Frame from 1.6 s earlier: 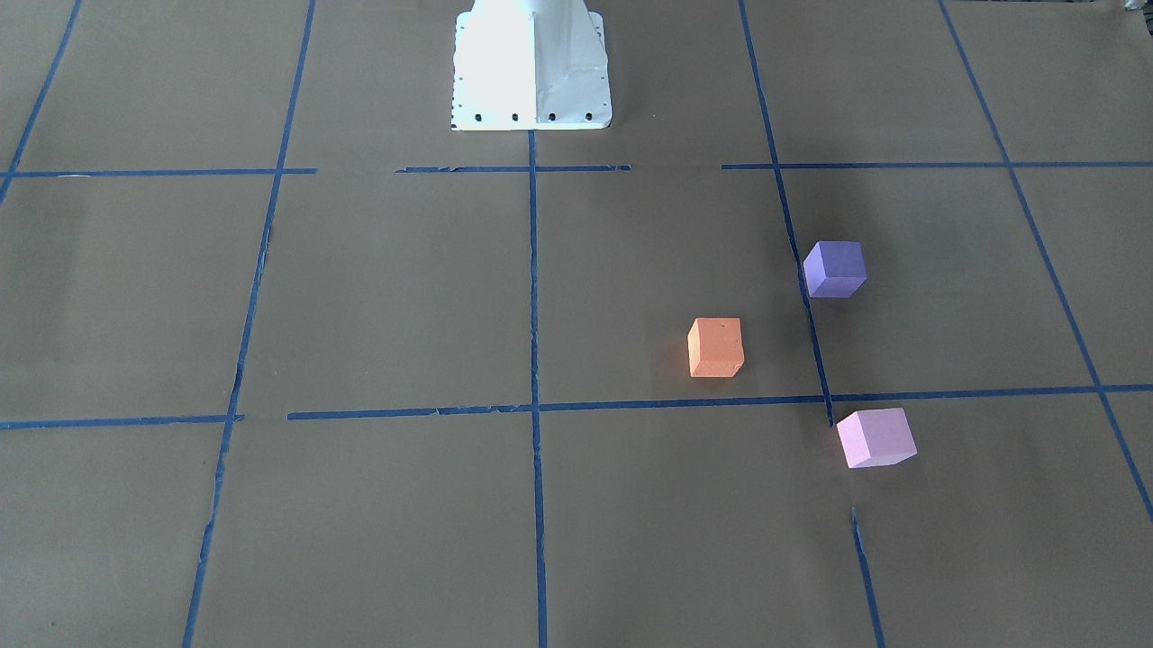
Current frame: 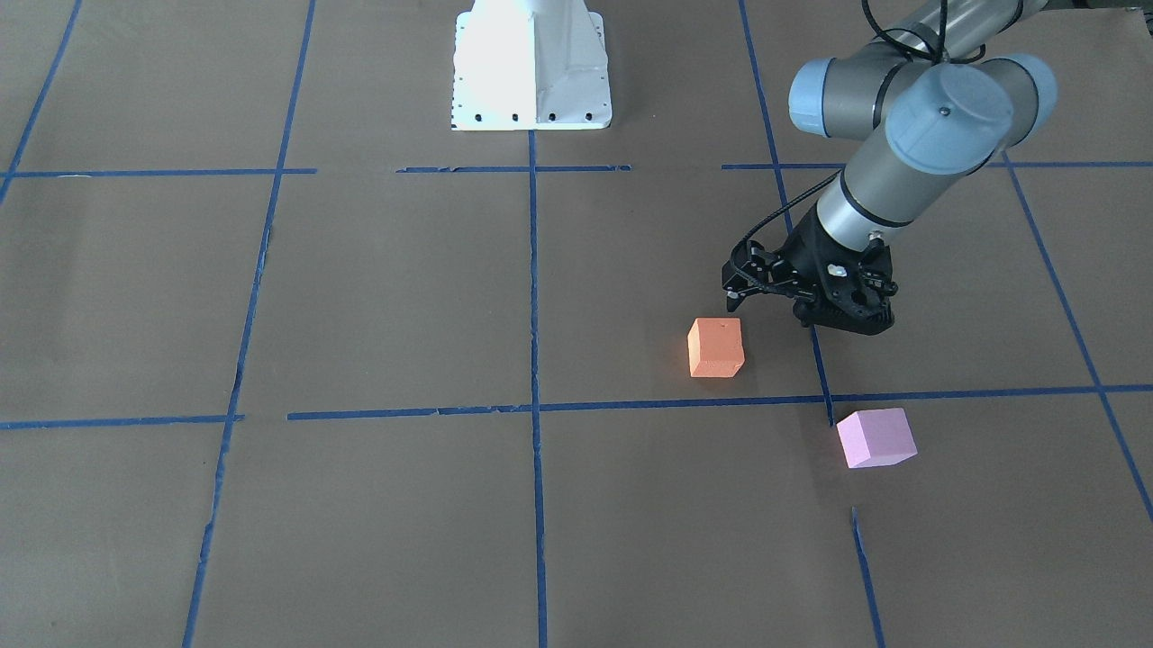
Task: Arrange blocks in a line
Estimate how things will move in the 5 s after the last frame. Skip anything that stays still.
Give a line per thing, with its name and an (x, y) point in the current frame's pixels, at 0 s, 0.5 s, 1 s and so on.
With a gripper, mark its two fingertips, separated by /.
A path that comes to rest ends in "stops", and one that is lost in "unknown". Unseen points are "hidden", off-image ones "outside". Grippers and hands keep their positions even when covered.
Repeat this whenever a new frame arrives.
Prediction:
orange block: (715, 347) (715, 347) (715, 347) (715, 347) (715, 347) (715, 347) (715, 347) (715, 347) (718, 352) (771, 345) (837, 336)
robot's left gripper: (798, 322)/(730, 307) (764, 320)/(699, 312) (759, 323)/(696, 319) (762, 330)/(699, 328) (758, 334)/(696, 332) (755, 342)/(692, 341) (746, 345)/(685, 344) (741, 346)/(681, 345) (730, 351)/(692, 350) (778, 339)/(738, 338) (863, 333)/(824, 330)

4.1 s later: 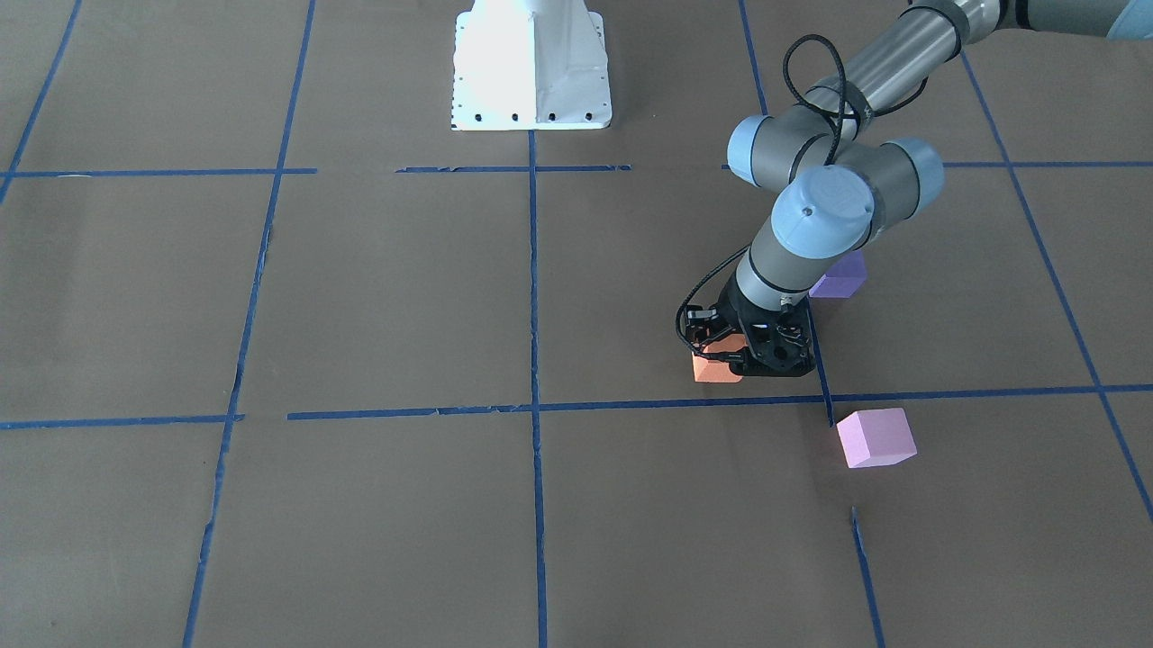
orange block: (719, 353) (785, 343) (851, 334) (868, 335) (868, 340) (849, 339) (848, 340) (849, 341) stops
robot's left gripper: (734, 352)/(696, 350) (798, 338)/(758, 337) (873, 331)/(834, 328) (883, 335)/(846, 333) (878, 340)/(842, 339) (856, 339)/(821, 338) (857, 337)/(822, 336) (856, 339)/(821, 338) (860, 343)/(825, 342) stops

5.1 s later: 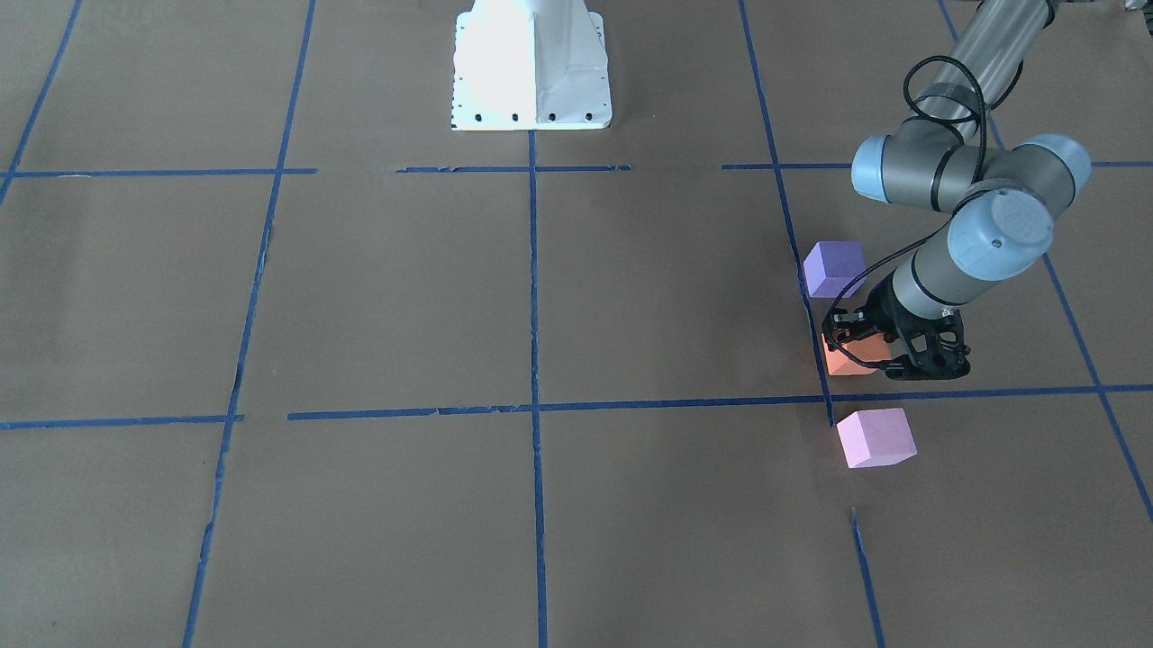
robot's left gripper: (864, 346)/(829, 346) (864, 348)/(829, 349) (866, 349)/(827, 349) (878, 348)/(820, 348) (893, 353)/(832, 353) (937, 343)/(872, 343) (1051, 339)/(975, 336) outside/(1131, 327) outside outside outside

